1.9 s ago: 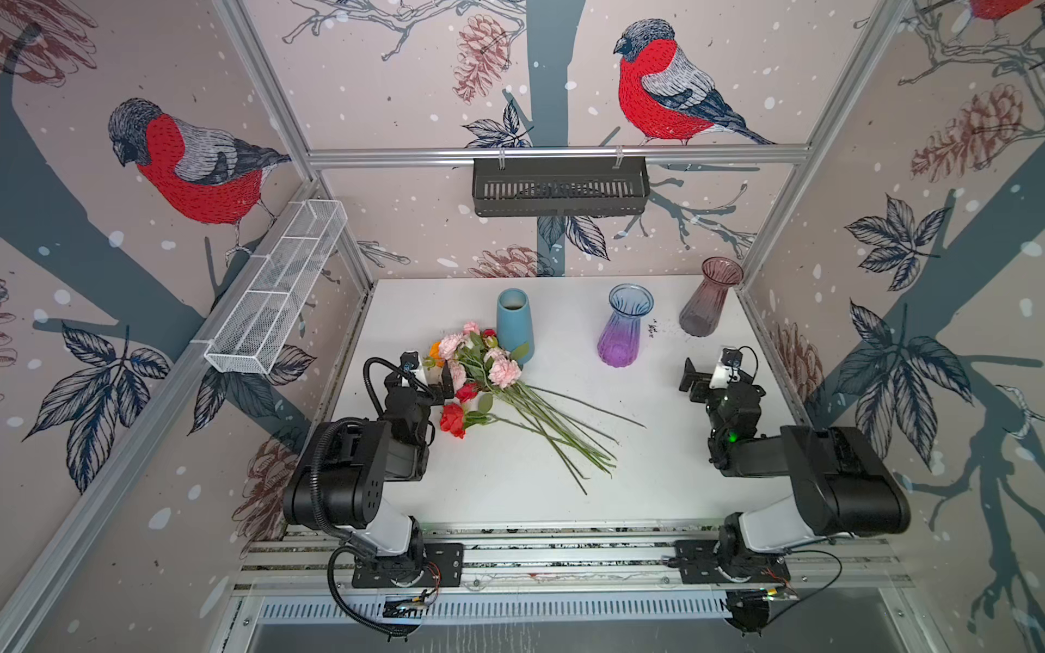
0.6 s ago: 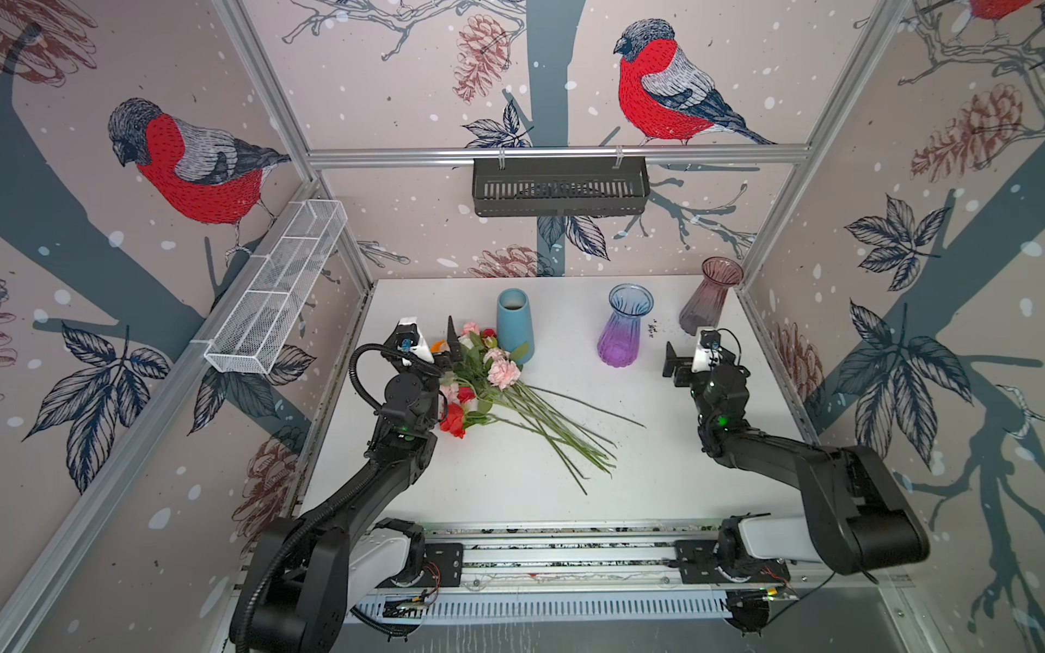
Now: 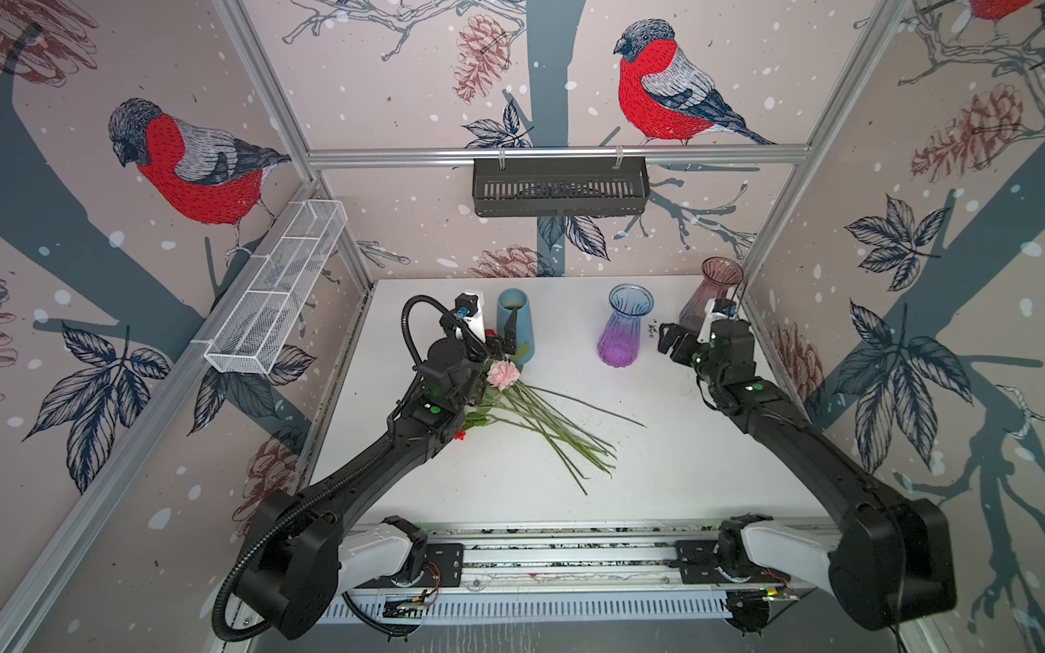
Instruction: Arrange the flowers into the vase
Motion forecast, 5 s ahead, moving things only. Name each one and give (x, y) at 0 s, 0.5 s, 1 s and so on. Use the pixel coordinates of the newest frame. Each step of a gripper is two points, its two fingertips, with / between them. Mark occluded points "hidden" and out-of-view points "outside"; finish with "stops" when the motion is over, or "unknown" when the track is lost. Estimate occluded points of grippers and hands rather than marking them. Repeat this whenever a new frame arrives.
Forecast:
mauve ribbed glass vase: (709, 297) (709, 297) (709, 297) (709, 297) (711, 313) (690, 339) (676, 365) stops
robot's left gripper: (471, 300)/(516, 308) (442, 284)/(483, 289) (417, 283)/(459, 280) (426, 283)/(466, 282) (426, 286)/(467, 286) (428, 287)/(469, 288) (431, 288)/(471, 289) (434, 292)/(475, 293) (479, 306)/(526, 325) (458, 301)/(505, 313) (460, 300)/(505, 311)
robot's right gripper: (664, 324)/(700, 336) (745, 262)/(768, 282) (722, 261)/(740, 276) (728, 276)/(743, 289) (737, 294)/(739, 296) (721, 321)/(723, 323) (704, 355)/(706, 357) (714, 330)/(733, 342) (608, 364)/(625, 357) (554, 420)/(569, 411) (528, 400)/(538, 394)

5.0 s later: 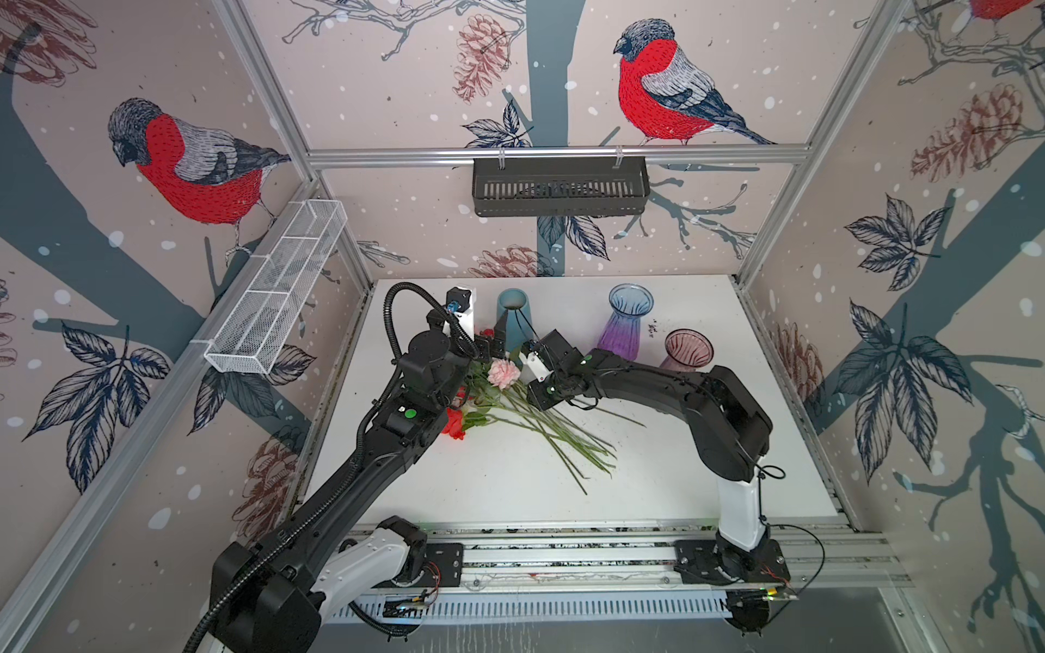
pink flower stem with two blooms: (529, 397) (545, 376) (576, 349) (588, 424) (588, 424) (583, 411) (583, 355) (576, 321) (552, 342) (541, 357) (542, 352)
robot's left gripper: (460, 300)/(505, 311) (462, 307)/(502, 318) (506, 317)/(528, 338) (533, 330)/(551, 358) (519, 323)/(542, 348) (516, 322)/(540, 347) (527, 326)/(550, 356) (556, 346)/(568, 371) (561, 356)/(569, 377) (562, 358)/(569, 378) (566, 361)/(572, 387)
robot's right gripper: (528, 400)/(538, 394) (543, 371)/(545, 370) (585, 331)/(590, 329) (580, 325)/(593, 318) (581, 423)/(596, 415) (576, 418)/(578, 417) (584, 352)/(586, 351) (580, 340)/(582, 338) (559, 355)/(560, 353) (561, 374)/(562, 372) (565, 367)/(566, 365)

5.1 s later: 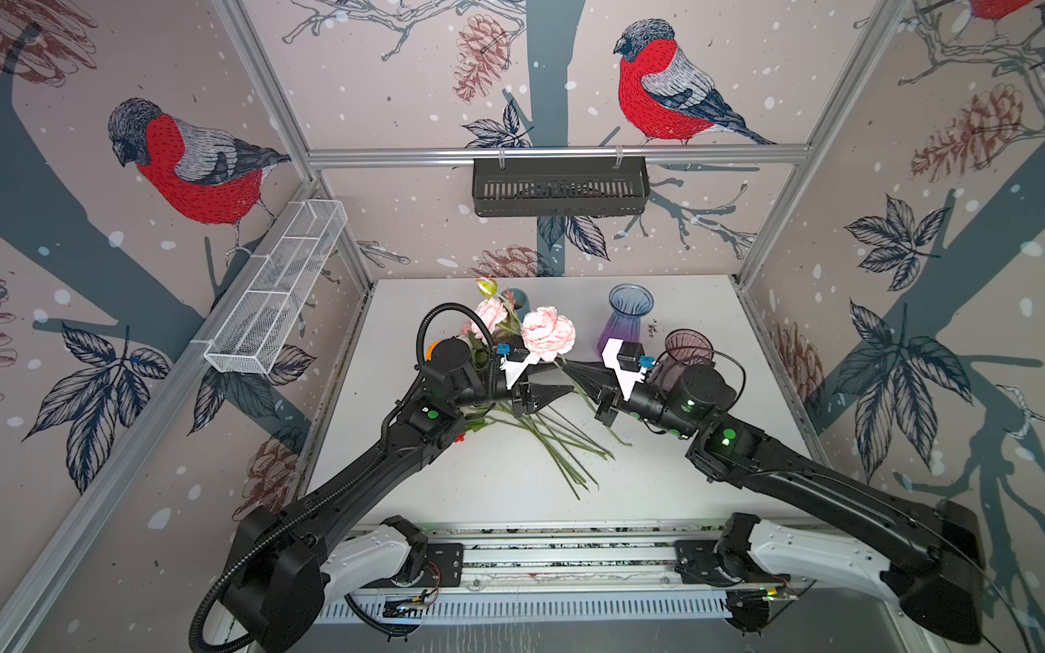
pink flower stem with two blooms: (542, 351) (539, 353) (538, 318) (620, 280) (681, 284) (712, 316) (726, 331) (742, 339) stops
robot's left gripper: (567, 363)/(573, 388) (572, 377)/(572, 380) (566, 352)/(567, 354) (642, 301)/(644, 303) (702, 303)/(703, 306) (703, 311)/(719, 338) (654, 329)/(670, 356) (508, 305)/(538, 326) (482, 300)/(517, 319) stops
robot's right gripper: (564, 367)/(565, 365) (559, 369)/(560, 367) (603, 368)/(627, 343) (725, 343)/(757, 356) (768, 348)/(804, 365) (763, 348)/(800, 365) (730, 345)/(766, 357) (604, 387)/(630, 377) (550, 392)/(572, 383) (535, 411)/(554, 399) (536, 422)/(551, 412)

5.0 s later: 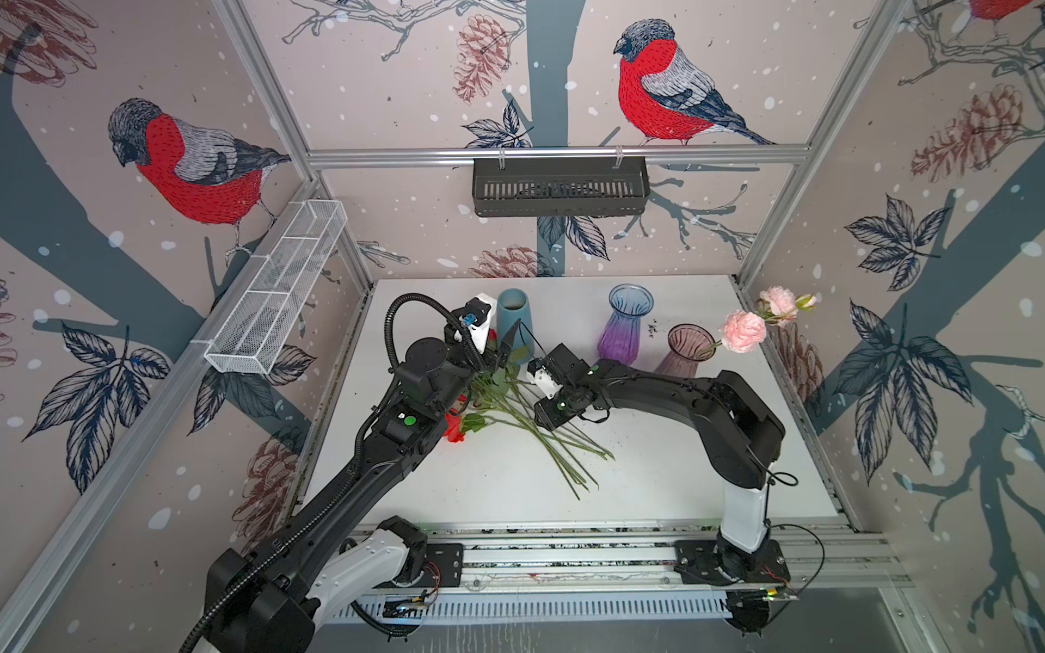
white rose: (505, 397) (507, 392) (513, 371) (512, 371) (507, 355) (511, 359) (541, 290) (548, 269) (543, 289) (543, 267) (604, 240)
orange rose: (506, 397) (506, 394) (511, 371) (506, 376) (498, 394) (493, 403) stops
robot's left gripper: (485, 301)/(519, 320) (485, 301)/(519, 320) (480, 304)/(514, 322) (479, 303)/(514, 321) (478, 303)/(513, 321) (480, 304)/(511, 320) (533, 313)/(551, 338) (582, 323)/(588, 354) (585, 321)/(587, 329) (583, 308)/(584, 311) (652, 281)/(654, 284)
robot's right gripper: (536, 423)/(550, 413) (541, 413)/(543, 412) (551, 389)/(552, 388) (549, 393)/(550, 392) (544, 378)/(546, 376) (545, 382)/(546, 381) (585, 362)/(587, 361) (596, 362)/(597, 360) (592, 369)/(593, 367) (600, 360)/(620, 340) (714, 322)/(742, 322)

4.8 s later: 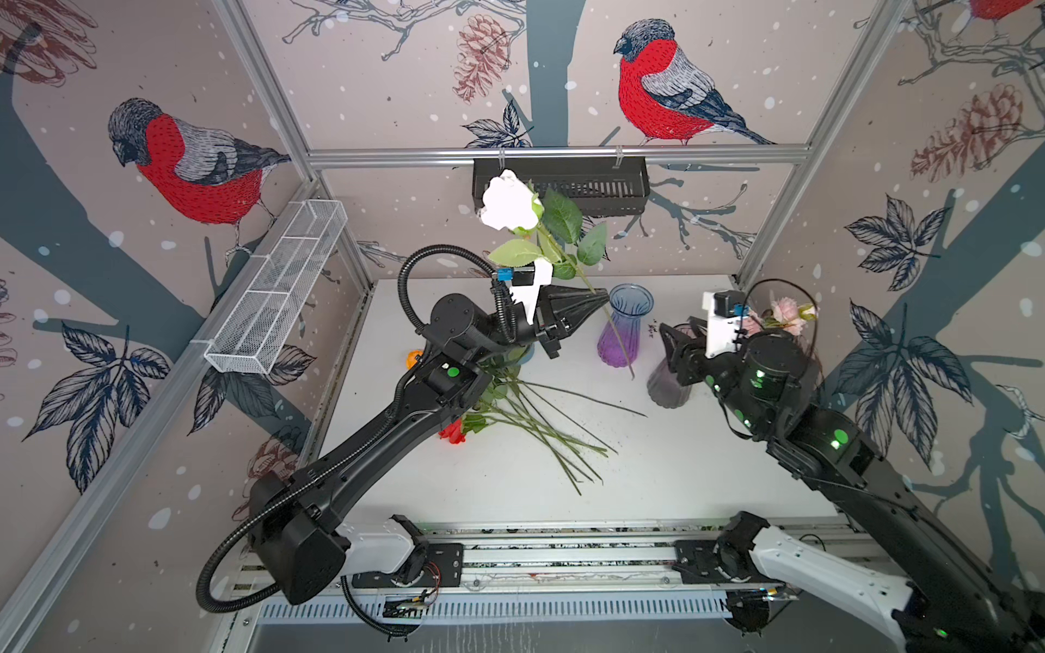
white rose: (552, 250) (663, 229) (693, 242) (713, 262) (725, 287) (737, 313) (745, 335) (749, 353) (751, 366) stops
robot's left gripper: (606, 293)/(608, 296) (685, 268)/(686, 271) (703, 277)/(704, 279) (721, 271)/(722, 274) (722, 281)/(723, 284) (704, 295)/(726, 316) (616, 297)/(637, 312) (518, 288)/(543, 305) (491, 310)/(519, 328) stops
robot's right gripper: (662, 326)/(689, 321) (731, 330)/(760, 329) (729, 333)/(759, 332) (740, 331)/(771, 331) (748, 331)/(778, 332) (747, 330)/(778, 332) (727, 326)/(755, 326) (646, 292)/(669, 285) (547, 377)/(561, 368) (533, 416)/(542, 410) (531, 416)/(534, 415)

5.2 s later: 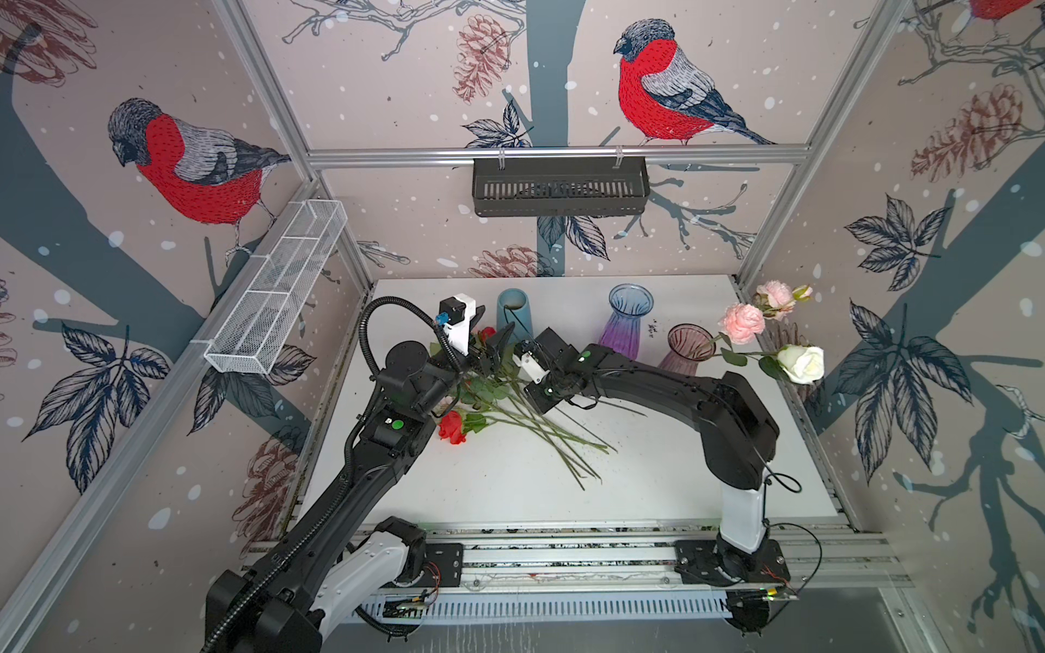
pale peach rose: (498, 405) (498, 405) (498, 405) (498, 405) (498, 405) (498, 405) (498, 405) (506, 377) (516, 317) (516, 298) (517, 301)
robot's left gripper: (485, 308)/(513, 323) (483, 308)/(511, 323) (482, 308)/(510, 322) (481, 308)/(509, 322) (482, 308)/(510, 322) (482, 308)/(510, 322) (482, 307)/(510, 321) (482, 308)/(509, 324) (499, 318)/(522, 344) (520, 324)/(536, 356) (528, 338)/(531, 345)
robot's right gripper: (531, 399)/(533, 398) (529, 397)/(537, 391) (511, 426)/(520, 418) (511, 421)/(512, 420) (511, 431)/(519, 423) (513, 429)/(521, 420) (517, 424)/(518, 423) (525, 400)/(526, 399) (553, 346)/(554, 346) (544, 362)/(545, 361) (542, 368)/(543, 366)

